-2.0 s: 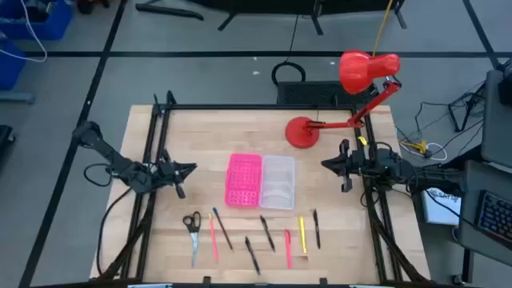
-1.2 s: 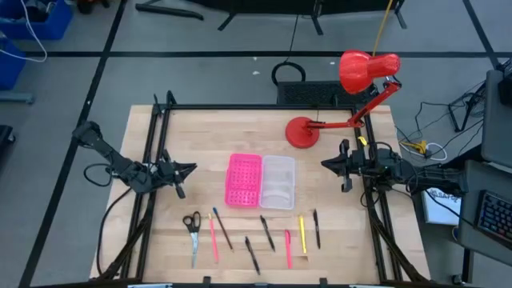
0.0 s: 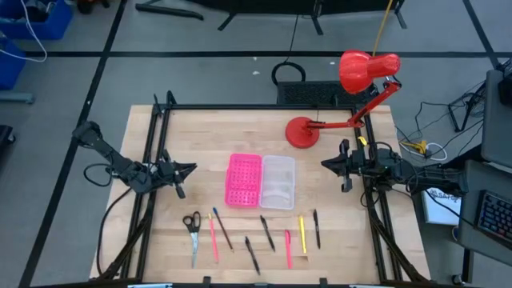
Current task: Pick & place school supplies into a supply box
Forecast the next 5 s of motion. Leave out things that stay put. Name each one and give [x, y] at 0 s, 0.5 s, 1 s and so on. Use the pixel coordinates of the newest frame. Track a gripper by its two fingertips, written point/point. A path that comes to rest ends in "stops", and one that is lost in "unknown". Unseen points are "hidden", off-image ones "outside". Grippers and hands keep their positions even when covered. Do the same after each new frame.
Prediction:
robot's left gripper: [196, 165]/[197, 167] [196, 165]/[197, 167] [196, 165]/[197, 167] [197, 166]/[198, 168] [197, 164]/[197, 164] [198, 185]/[199, 185] [193, 205]/[193, 205] [189, 212]/[190, 212] [187, 222]/[196, 222] [187, 220]/[197, 221] [193, 221]/[197, 221]

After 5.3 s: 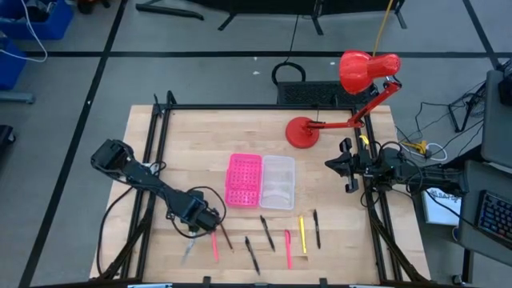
black-handled scissors: [193, 235] [199, 221] [233, 193] [268, 178] [276, 174] [276, 176] [275, 178] stops
robot's left gripper: [194, 219]/[196, 220] [199, 206]/[200, 206] [239, 177]/[239, 178] [276, 163]/[277, 163] [281, 159]/[282, 159] [282, 158]/[283, 158] [280, 161]/[280, 161] [278, 164]/[281, 165] [285, 154]/[290, 157] [248, 106]/[248, 106] [214, 141]/[214, 141]

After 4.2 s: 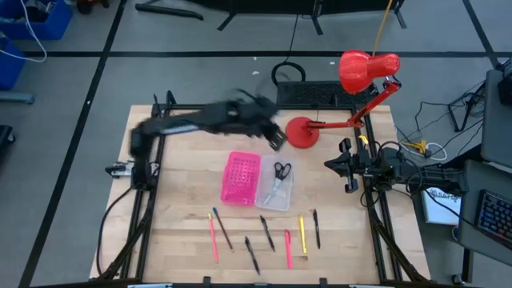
black pen: [317, 229] [317, 229] [317, 229] [317, 229] [317, 229] [317, 229] hidden hidden [317, 229] [317, 229] [312, 216]
robot's left gripper: [277, 124]/[279, 126] [233, 119]/[233, 120] [207, 149]/[207, 149] [205, 161]/[205, 162] [208, 158]/[208, 158] [207, 153]/[207, 155] [208, 157]/[208, 159] stops
robot's right gripper: [323, 164]/[323, 164] [322, 165]/[322, 165] [322, 165]/[322, 165] [322, 164]/[322, 164] [315, 165]/[315, 165] [316, 208]/[316, 208] [309, 229]/[310, 229] [311, 228]/[321, 226] [315, 228]/[323, 226] [322, 228]/[324, 228] [319, 221]/[320, 220]

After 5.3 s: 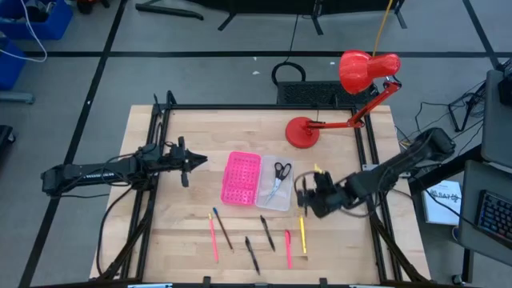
black pen: [305, 197] [275, 178] [275, 184] stops
robot's left gripper: [208, 157]/[208, 160] [207, 156]/[208, 158] [207, 154]/[208, 157] [207, 153]/[207, 155] [207, 153]/[207, 156] [206, 150]/[207, 152] [206, 148]/[206, 150] [207, 158]/[208, 160] [214, 187]/[214, 190] [225, 219]/[223, 221] [221, 214]/[219, 215]
robot's right gripper: [303, 197]/[304, 197] [272, 181]/[273, 181] [271, 186]/[274, 186] [268, 170]/[272, 169] [285, 159]/[285, 158] [298, 173]/[298, 173] [313, 168]/[313, 168] [314, 171]/[314, 171] [315, 175]/[315, 175] [316, 178]/[316, 178] [317, 179]/[317, 179]

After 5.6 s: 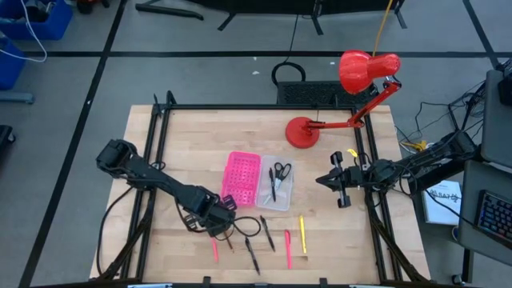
pink pencil: [214, 238] [214, 238] [214, 238] [214, 238] [215, 238] [221, 235] [240, 216] [259, 198] [270, 186] stops
robot's left gripper: [221, 215]/[212, 219] [214, 216]/[206, 219] [215, 218]/[208, 221] [215, 219]/[209, 221] [212, 220]/[211, 220] [216, 224]/[216, 224] [242, 205]/[242, 205] [269, 177]/[268, 177] [273, 163]/[273, 163] [268, 165]/[268, 165] [271, 165]/[264, 165]

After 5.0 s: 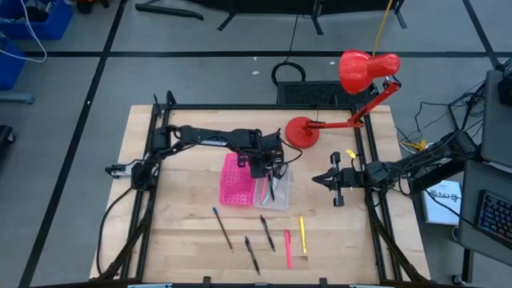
brown pencil with blue eraser: [223, 229] [223, 229] [223, 229] [223, 229] [223, 229] [223, 229] [223, 229] [224, 229] [231, 222] [247, 206] [263, 189]
robot's left gripper: [271, 165]/[264, 165] [269, 163]/[263, 165] [235, 165]/[233, 169] [216, 200]/[216, 201] [222, 208]/[221, 210] [226, 209]/[219, 217] [220, 211]/[212, 218] [217, 212]/[212, 216] [217, 215]/[216, 215] [238, 201]/[237, 201] [265, 174]/[265, 174]

